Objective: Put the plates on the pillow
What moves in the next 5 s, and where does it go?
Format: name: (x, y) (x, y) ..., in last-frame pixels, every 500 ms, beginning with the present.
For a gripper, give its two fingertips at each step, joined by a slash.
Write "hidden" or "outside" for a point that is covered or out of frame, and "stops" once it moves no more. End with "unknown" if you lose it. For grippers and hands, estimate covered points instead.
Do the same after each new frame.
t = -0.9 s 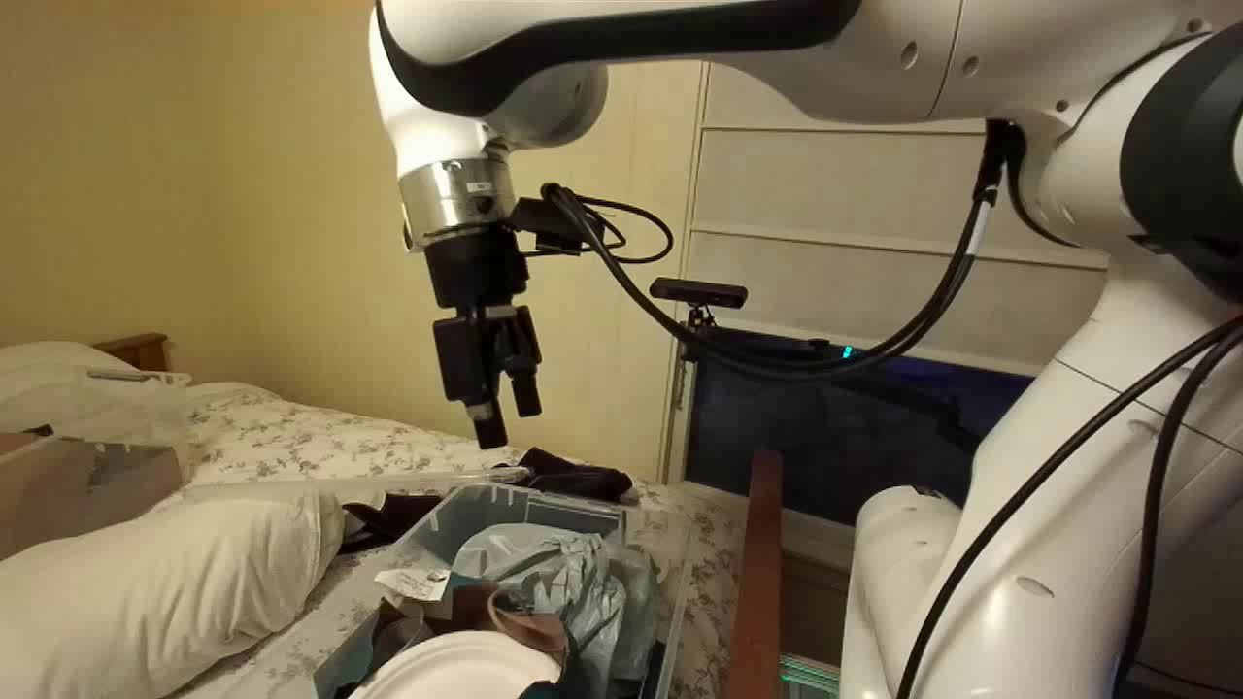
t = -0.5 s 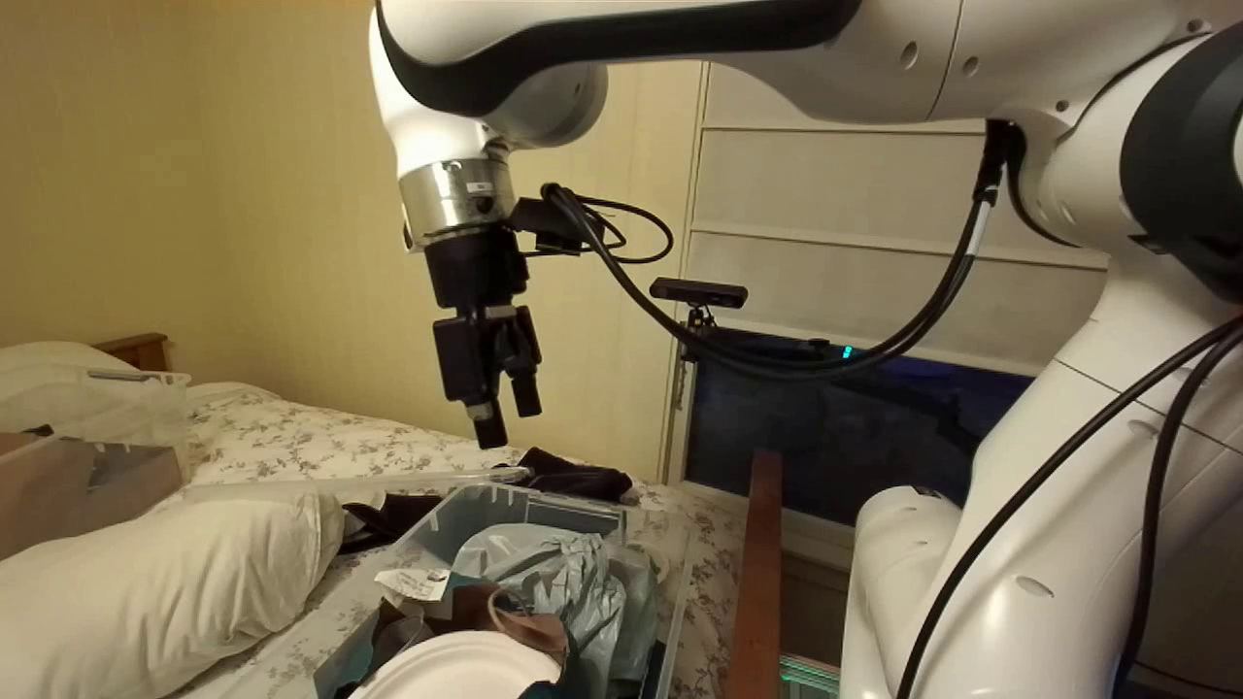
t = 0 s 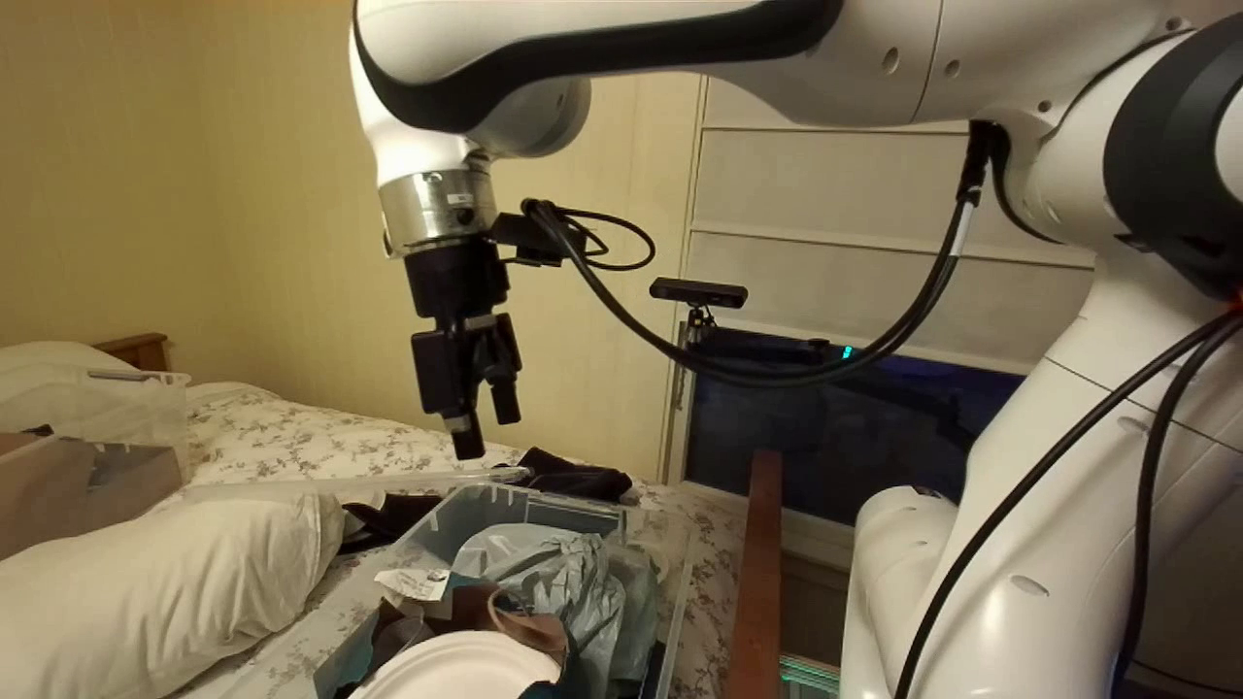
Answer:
stack of white paper plates: (454, 683) (454, 683) (454, 683) (454, 683) (454, 683) (454, 683) (451, 686) (446, 690) (441, 685) (420, 672) (382, 649)
gripper: (512, 420)/(476, 453) (447, 457)/(420, 502) (429, 523)/(422, 566) (439, 596)/(431, 635) (444, 600)/(436, 639) (438, 610)/(427, 651) (444, 619)/(432, 662) (443, 649)/(433, 686) (436, 654)/(433, 667) (423, 610)/(422, 617) (408, 561)/(405, 568)

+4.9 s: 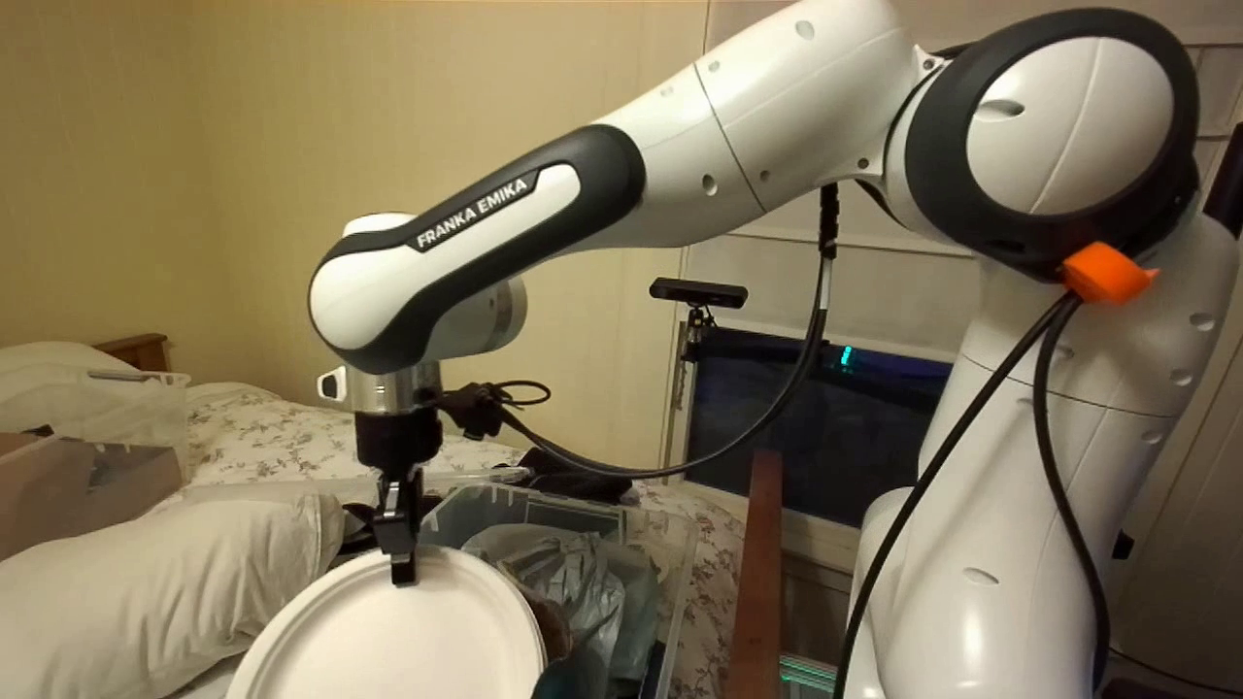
stack of white paper plates: (388, 656) (343, 605) (303, 571) (283, 548) (238, 496) (182, 460) (169, 472) (174, 498) (177, 511) stops
gripper: (409, 570)/(407, 578) (413, 492)/(407, 497) (400, 465)/(392, 467) (397, 465)/(389, 467) (365, 417)/(355, 415) (295, 416)/(284, 412) (272, 450)/(263, 445) (273, 469)/(253, 461) (320, 398)/(265, 393) (364, 391)/(297, 405) (395, 419)/(338, 449)

